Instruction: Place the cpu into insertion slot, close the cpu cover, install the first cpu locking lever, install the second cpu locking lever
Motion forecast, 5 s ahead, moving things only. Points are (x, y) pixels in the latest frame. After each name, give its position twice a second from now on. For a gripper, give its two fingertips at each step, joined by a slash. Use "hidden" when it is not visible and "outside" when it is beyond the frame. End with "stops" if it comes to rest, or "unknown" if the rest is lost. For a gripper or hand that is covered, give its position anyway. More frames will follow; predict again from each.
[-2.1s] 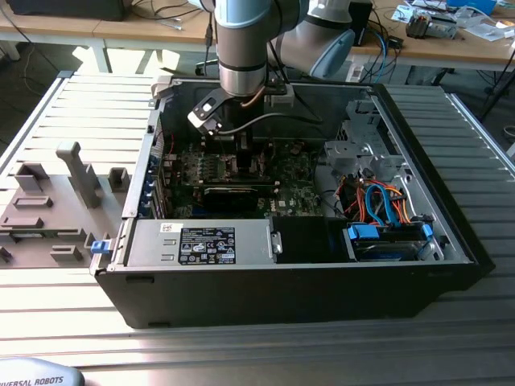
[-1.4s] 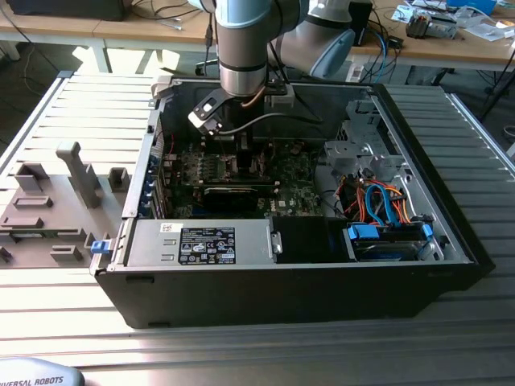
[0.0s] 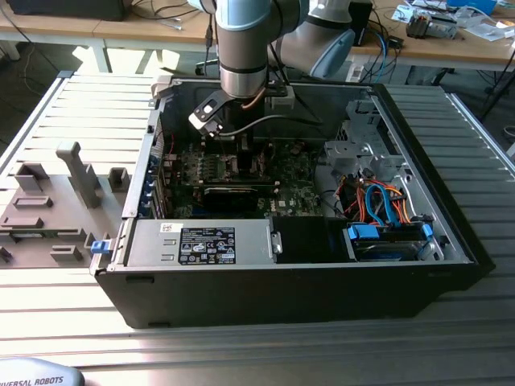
gripper: (244, 177)/(243, 161) (244, 177)/(243, 161) (245, 172)/(244, 156) (245, 166)/(244, 157) (245, 162)/(245, 162) (245, 164)/(245, 164) (245, 166)/(245, 166) (245, 167)/(245, 167) (245, 168)/(245, 167) (246, 164)/(246, 164) (246, 158)/(246, 158)

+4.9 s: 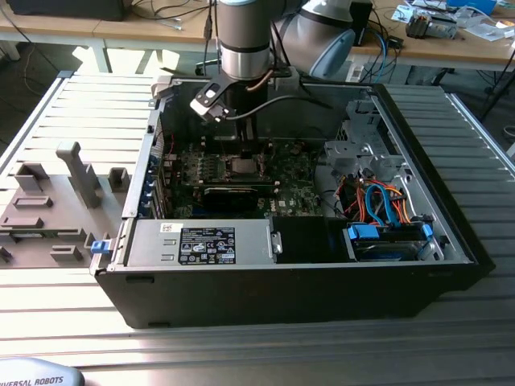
gripper: (246, 159)/(246, 159) (247, 151)/(247, 151) (247, 143)/(247, 143) (248, 136)/(248, 136) (248, 136)/(248, 136) (248, 136)/(248, 136) (249, 136)/(249, 136) (252, 136)/(252, 136) (256, 136)/(256, 136) stops

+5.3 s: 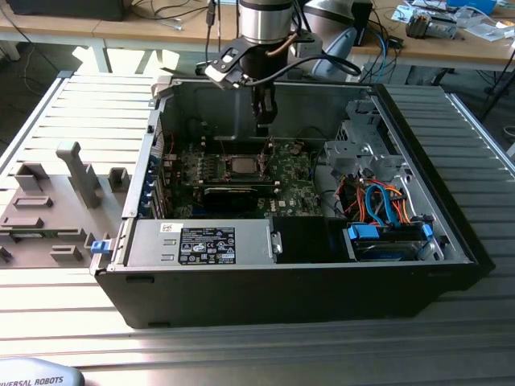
gripper: (261, 136)/(261, 136) (263, 136)/(263, 136) (266, 136)/(266, 136) (268, 136)/(268, 136) (271, 136)/(270, 136) (273, 136)/(273, 136) (276, 136)/(276, 136) (277, 136)/(277, 136) stops

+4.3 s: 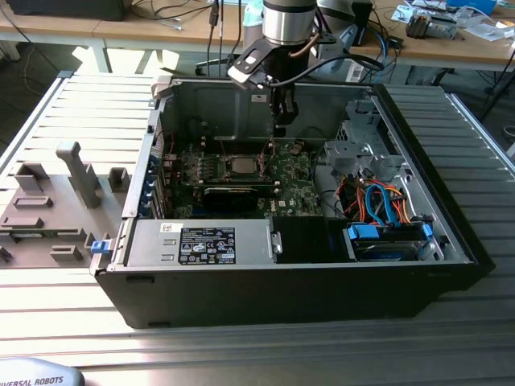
gripper: (278, 136)/(278, 136) (279, 136)/(279, 136) (281, 137)/(281, 137) (283, 138)/(283, 138) (284, 138)/(284, 138) (283, 139)/(283, 139) (279, 140)/(279, 139) (280, 140)/(280, 139) (284, 140)/(284, 140) (288, 140)/(288, 140) (291, 140)/(291, 140)

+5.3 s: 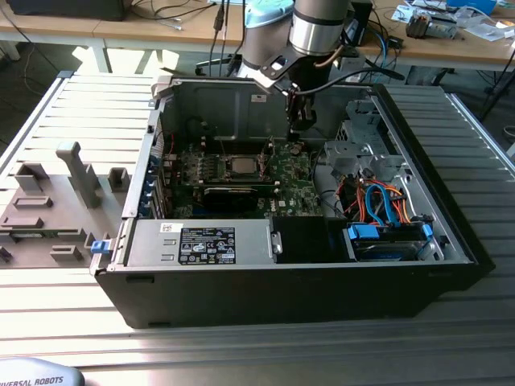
gripper: (291, 141)/(291, 141) (291, 142)/(291, 141) (291, 142)/(291, 142) (291, 143)/(291, 143) (289, 144)/(289, 144) (284, 144)/(284, 144) (281, 145)/(281, 144) (280, 145)/(280, 144) (278, 145)/(278, 145) stops

